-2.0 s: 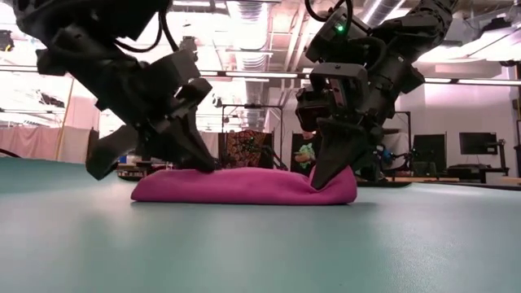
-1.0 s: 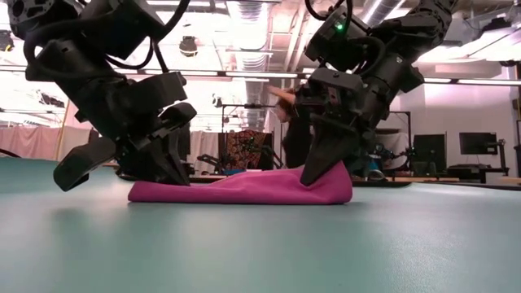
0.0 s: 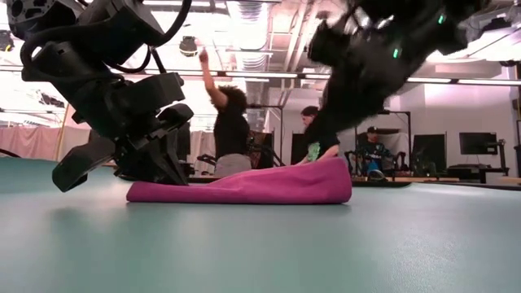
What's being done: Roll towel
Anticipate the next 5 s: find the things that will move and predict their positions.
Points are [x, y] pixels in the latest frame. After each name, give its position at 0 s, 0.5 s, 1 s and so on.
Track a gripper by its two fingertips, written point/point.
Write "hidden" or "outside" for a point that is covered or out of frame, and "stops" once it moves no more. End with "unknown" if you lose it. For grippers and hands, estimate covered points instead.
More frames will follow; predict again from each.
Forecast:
pink towel: [241, 185] [233, 190] [233, 190] [235, 189] [237, 188] [237, 189] [236, 189] [236, 191] [240, 191] [251, 191] [252, 182]
robot's left gripper: [174, 202]/[174, 202] [179, 184]/[179, 184] [202, 161]/[202, 161] [192, 208]/[192, 208] [182, 216]/[182, 216] [181, 218]/[181, 218] [179, 219]/[179, 219] [178, 221]/[178, 221] [176, 205]/[176, 205] [189, 181]/[189, 181] [181, 200]/[181, 200]
robot's right gripper: [293, 148]/[293, 149] [287, 208]/[287, 207] [288, 210]/[288, 210] [285, 206]/[286, 206] [298, 120]/[293, 121] [297, 220]/[282, 198] [300, 207]/[287, 187] [308, 242]/[298, 221] [313, 237]/[312, 235] [315, 224]/[314, 223] [314, 188]/[313, 188]

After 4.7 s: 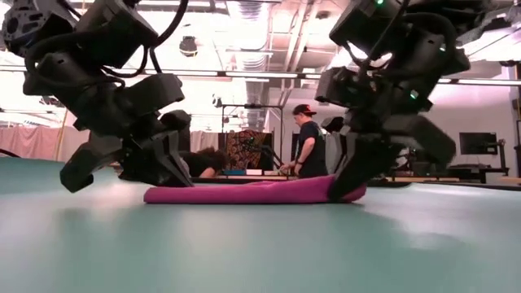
pink towel: [256, 190] [249, 176] [244, 175] [240, 178] [240, 177] [241, 176] [238, 173] [236, 172] [229, 178] [221, 178] [221, 179]
robot's left gripper: [183, 198]/[183, 198] [178, 203]/[178, 203] [166, 212]/[166, 212] [165, 212]/[165, 212] [161, 214]/[161, 214] [156, 218]/[156, 218] [157, 218]/[157, 218] [157, 218]/[157, 218] [156, 218]/[156, 218] [126, 198]/[126, 198] [168, 119]/[168, 119]
robot's right gripper: [324, 211]/[323, 210] [304, 167]/[303, 167] [304, 174]/[304, 175] [296, 169]/[296, 170] [280, 198]/[280, 199] [300, 180]/[300, 181] [297, 163]/[297, 165] [295, 167]/[295, 168] [286, 192]/[286, 193] [286, 206]/[286, 207] [286, 205]/[287, 207]

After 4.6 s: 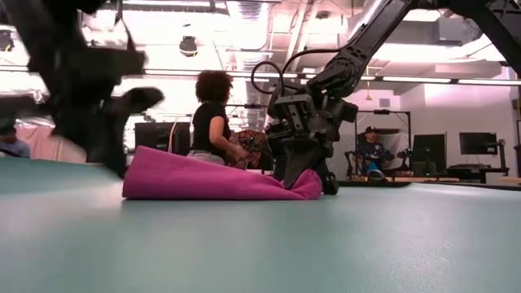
robot's left gripper: [121, 181]/[121, 181] [178, 145]/[178, 145] [168, 182]/[168, 182] [156, 195]/[156, 195] [156, 196]/[156, 196] [150, 199]/[150, 199] [150, 199]/[150, 199] [149, 199]/[149, 199] [176, 118]/[176, 118] [212, 146]/[212, 146] [188, 193]/[188, 193]
robot's right gripper: [286, 205]/[287, 207] [286, 205]/[287, 206] [281, 200]/[282, 204] [271, 173]/[274, 180] [258, 142]/[260, 149] [249, 126]/[248, 129] [265, 146]/[265, 147] [262, 182]/[262, 183] [265, 197]/[265, 197] [265, 200]/[265, 200] [263, 196]/[263, 197]

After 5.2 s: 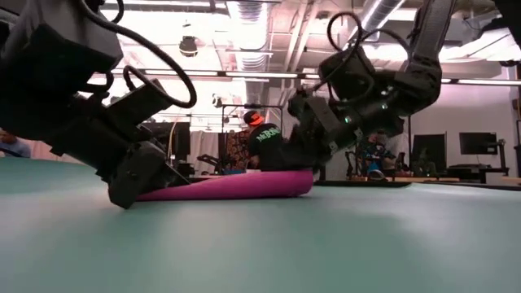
pink towel: [220, 186] [218, 186] [213, 187] [201, 186] [189, 184] [190, 186] [191, 187] stops
robot's left gripper: [177, 204]/[177, 204] [165, 213]/[165, 213] [157, 213]/[157, 213] [160, 179]/[160, 179] [165, 183]/[165, 183] [170, 180]/[170, 180] [188, 117]/[188, 117] [150, 144]/[150, 144] [146, 150]/[146, 150] [142, 166]/[142, 166] [142, 195]/[142, 195]
robot's right gripper: [258, 177]/[258, 177] [263, 182]/[263, 182] [279, 213]/[280, 213] [277, 191]/[277, 191] [240, 133]/[240, 133] [213, 173]/[213, 173] [217, 206]/[218, 206] [220, 211]/[220, 211] stops

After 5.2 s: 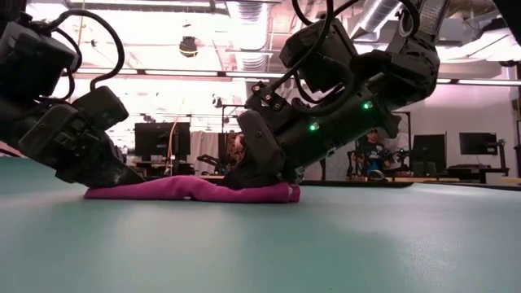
pink towel: [193, 190] [203, 190] [208, 194] [208, 193] [213, 189] [221, 183] [226, 183] [228, 190] stops
robot's left gripper: [135, 209]/[135, 209] [141, 216]/[141, 216] [141, 216]/[141, 216] [144, 206]/[144, 206] [155, 170]/[155, 170] [169, 115]/[169, 115] [184, 104]/[184, 104] [192, 157]/[192, 157] [183, 216]/[183, 216] [172, 223]/[172, 223] [171, 223]/[171, 223]
robot's right gripper: [223, 218]/[223, 218] [243, 248]/[243, 248] [254, 253]/[254, 253] [251, 240]/[251, 240] [248, 193]/[248, 193] [236, 112]/[236, 112] [224, 163]/[224, 163] [227, 202]/[227, 202] [232, 215]/[232, 215] [233, 211]/[233, 211] [239, 155]/[239, 155]

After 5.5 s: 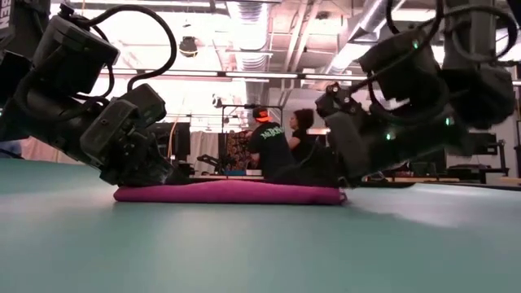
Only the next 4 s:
pink towel: [230, 192] [227, 193] [228, 192] [228, 192] [228, 192] [229, 191] [230, 193] [245, 191] [251, 189]
robot's left gripper: [172, 222]/[172, 222] [169, 207]/[169, 207] [194, 134]/[194, 134] [231, 175]/[231, 175] [225, 206]/[225, 206] [225, 208]/[225, 208] [229, 201]/[229, 201] [235, 187]/[235, 187] [239, 127]/[239, 127]
robot's right gripper: [270, 187]/[270, 187] [280, 224]/[280, 224] [280, 224]/[280, 224] [279, 223]/[279, 224] [277, 213]/[277, 213] [236, 161]/[236, 161] [249, 206]/[249, 206] [275, 229]/[275, 229] [271, 223]/[271, 223]

